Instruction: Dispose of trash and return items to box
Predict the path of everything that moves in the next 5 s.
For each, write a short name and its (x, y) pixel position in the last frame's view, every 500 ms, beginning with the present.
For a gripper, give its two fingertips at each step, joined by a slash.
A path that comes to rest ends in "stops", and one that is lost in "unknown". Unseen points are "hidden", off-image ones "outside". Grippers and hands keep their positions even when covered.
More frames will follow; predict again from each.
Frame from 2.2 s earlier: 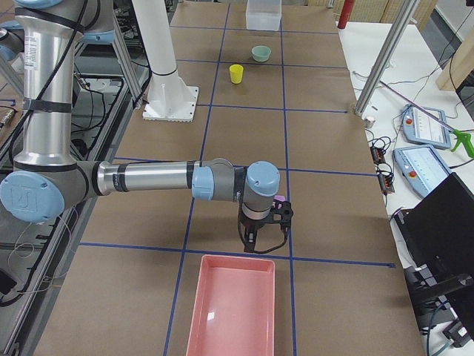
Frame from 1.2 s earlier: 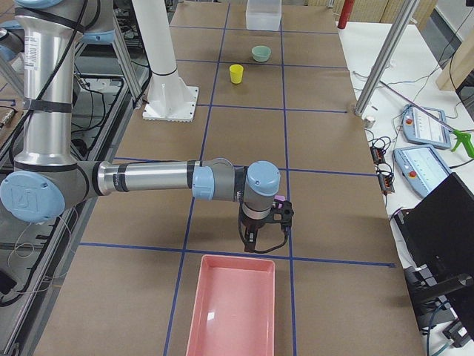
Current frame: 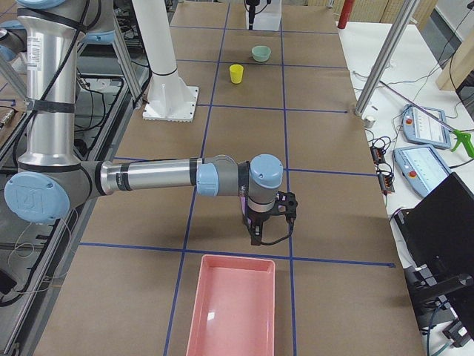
yellow cup: (236, 73) (236, 73) (236, 73) (236, 73) (242, 65) (247, 57) (253, 44) (261, 26) (268, 9) stops
robot's left gripper: (250, 27)/(250, 34) (235, 50)/(234, 58) (236, 60)/(234, 69) (237, 65)/(237, 74) (238, 70)/(237, 76) (241, 66)/(241, 66) (258, 37)/(258, 37) (269, 8)/(269, 8) (270, 5)/(270, 5) (266, 9)/(266, 9) (265, 10)/(265, 11)

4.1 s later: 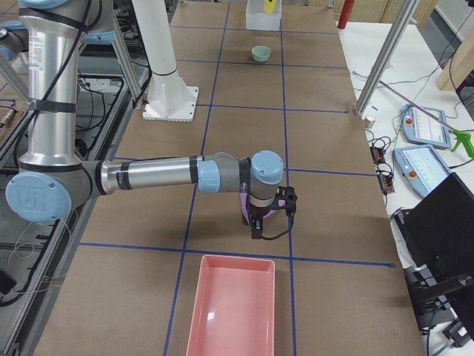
yellow cup: (270, 4) (269, 7) (268, 10) (267, 13) (267, 13) hidden hidden hidden hidden hidden (267, 13)
pale green bowl: (261, 53) (261, 53) (261, 53) (261, 53) (261, 53) (261, 53) (261, 53) (260, 54) (259, 54) (260, 33) (260, 12)
robot's left gripper: (269, 6)/(269, 6) (266, 9)/(266, 9) (265, 11)/(265, 11) (266, 11)/(266, 13) (273, 8)/(274, 11) (270, 25)/(271, 29) (262, 46)/(263, 50) (259, 52)/(259, 56) (258, 54)/(258, 54) (263, 33)/(263, 33) (263, 12)/(263, 13)
robot's right gripper: (255, 211)/(255, 236) (254, 211)/(255, 235) (254, 211)/(255, 235) (254, 211)/(255, 235) (254, 211)/(255, 235) (256, 206)/(257, 229) (259, 199)/(261, 221) stops

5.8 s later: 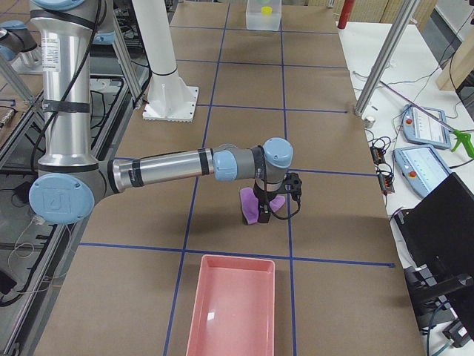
purple cloth: (260, 205) (260, 205) (260, 205) (260, 205) (260, 205) (260, 205) (260, 205) (261, 205) (263, 205) (266, 205) (261, 220)
robot's left gripper: outside (260, 1)/(260, 1) (259, 2)/(259, 2) (259, 2)/(259, 2) (258, 2)/(258, 3) outside outside outside outside stops
robot's right gripper: (258, 199)/(261, 221) (258, 199)/(260, 222) (258, 200)/(260, 222) (258, 200)/(260, 223) (258, 200)/(260, 223) (257, 201)/(259, 223) (258, 201)/(260, 222) (269, 196)/(268, 216) (269, 198)/(268, 215) (269, 202)/(269, 203) (272, 203)/(272, 204)

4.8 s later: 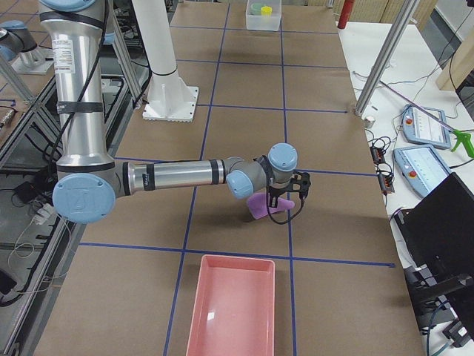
purple cloth: (267, 205) (250, 244) (233, 284) (221, 315) (225, 320) stops
robot's left gripper: outside outside/(275, 2) outside/(274, 3) (275, 1)/(275, 4) (275, 3)/(275, 7) (274, 1)/(273, 6) outside/(268, 6) outside/(267, 6) stops
robot's right gripper: (274, 200)/(274, 201) (267, 224)/(267, 225) (242, 282)/(242, 283) (228, 305)/(228, 317) (250, 262)/(250, 293) (262, 221)/(261, 247) (264, 200)/(262, 224) (264, 199)/(264, 223) (264, 197)/(263, 221) (259, 198)/(257, 222) (253, 206)/(251, 230)

